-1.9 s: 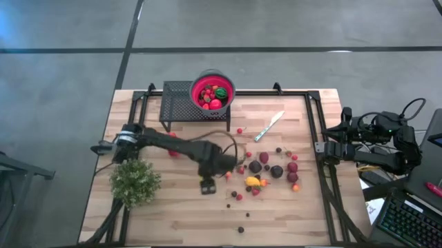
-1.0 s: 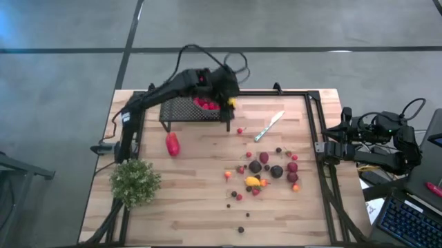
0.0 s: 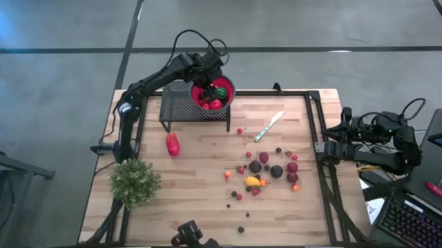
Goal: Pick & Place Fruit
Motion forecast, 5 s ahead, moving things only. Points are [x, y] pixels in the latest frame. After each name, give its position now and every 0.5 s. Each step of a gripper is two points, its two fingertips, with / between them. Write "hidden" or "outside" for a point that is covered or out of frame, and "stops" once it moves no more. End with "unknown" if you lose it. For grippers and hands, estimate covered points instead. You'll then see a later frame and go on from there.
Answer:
robot's left gripper: [206, 81]/[211, 89] [205, 80]/[210, 91] [213, 79]/[219, 92] [217, 95]/[220, 111] [190, 107]/[192, 123] [178, 115]/[180, 131] [173, 120]/[175, 135] [174, 123]/[175, 138] [176, 138]/[173, 153] [172, 137]/[170, 152] [174, 140]/[171, 155]
robot's right gripper: [320, 132]/[320, 132] [320, 132]/[320, 132] [320, 132]/[320, 132] [320, 132]/[320, 132] [320, 132]/[320, 132] [320, 132]/[320, 132] [332, 114]/[332, 114] [299, 109]/[299, 109] [282, 115]/[282, 115] [276, 119]/[276, 119] [273, 132]/[273, 132]

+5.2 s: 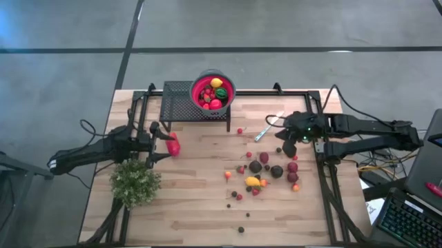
dark cherry: [278, 149] [278, 149] [278, 149] [278, 149] [278, 149] [278, 149] [278, 149] [277, 149] [271, 147] [266, 145] [261, 141]
robot's left gripper: [174, 141]/[172, 155] [174, 141]/[172, 155] [174, 141]/[172, 155] [174, 140]/[172, 155] [174, 140]/[172, 155] [174, 140]/[172, 155] [174, 140]/[172, 155] [174, 140]/[172, 155] [174, 140]/[172, 155] [174, 140]/[172, 155] [171, 133]/[169, 146]
robot's right gripper: [275, 136]/[275, 136] [279, 143]/[280, 142] [283, 150]/[286, 145] [280, 155]/[284, 150] [278, 154]/[283, 149] [279, 155]/[282, 151] [279, 154]/[281, 152] [280, 153]/[280, 153] [274, 152]/[274, 152] [267, 149]/[267, 149] [263, 145]/[263, 145]

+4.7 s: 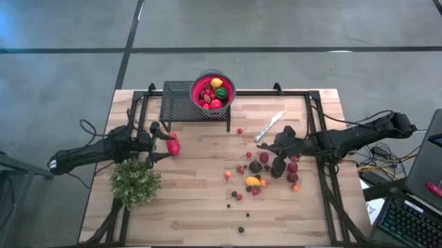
dark cherry: [264, 145] [259, 139] [250, 127] [241, 115] [224, 101] [226, 92] [225, 101] stops
robot's left gripper: [174, 140]/[172, 155] [162, 124]/[159, 138] [165, 121]/[162, 134] [172, 114]/[171, 127] [175, 115]/[175, 129] [169, 120]/[169, 133] stops
robot's right gripper: [267, 148]/[267, 148] [261, 141]/[261, 141] [258, 132]/[258, 132] [244, 119]/[244, 119] [232, 102]/[232, 102] [229, 94]/[229, 93] [229, 92]/[230, 90] [235, 98]/[237, 90] [247, 120]/[248, 114] [243, 132]/[244, 123] [236, 134]/[239, 123]

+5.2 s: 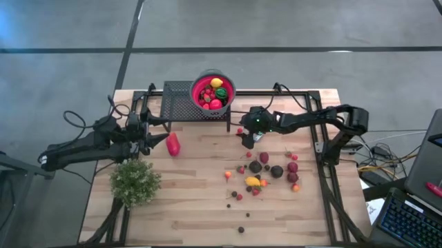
red cherry: [240, 130] [240, 130] [240, 132] [240, 132] [241, 125] [239, 101] [231, 102] [224, 103] stops
robot's right gripper: [235, 134]/[238, 123] [235, 137]/[238, 128] [236, 136]/[238, 130] [237, 135]/[238, 131] [238, 126]/[239, 122] [236, 102]/[238, 97] [226, 94]/[228, 89] [228, 96]/[231, 86] [234, 116]/[236, 104] [240, 141]/[240, 131] [245, 154]/[244, 146]

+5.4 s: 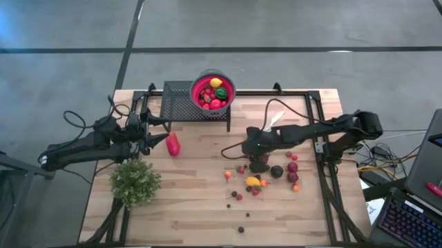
red cherry: hidden hidden hidden hidden hidden hidden hidden hidden [223, 87] [225, 86] [227, 99]
robot's right gripper: [243, 157]/[242, 151] [241, 160]/[240, 155] [242, 158]/[242, 153] [244, 155]/[244, 155] [243, 154]/[243, 154] [236, 149]/[236, 149] [224, 137]/[224, 137] [220, 101]/[220, 101] [225, 85]/[225, 84] [225, 87]/[225, 86] [222, 92]/[224, 86]

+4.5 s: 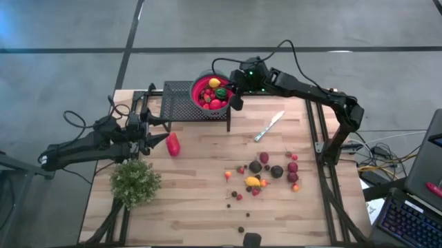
red cherry: [225, 86] [227, 99] stops
robot's right gripper: [225, 87]/[225, 86] [222, 92]/[224, 86] [222, 127]/[221, 118] [226, 158]/[225, 152] [233, 164]/[233, 158] [235, 168]/[235, 161] [235, 169]/[235, 163] [232, 168]/[233, 163] [234, 167]/[234, 166] [231, 160]/[231, 160] [222, 138]/[222, 138]

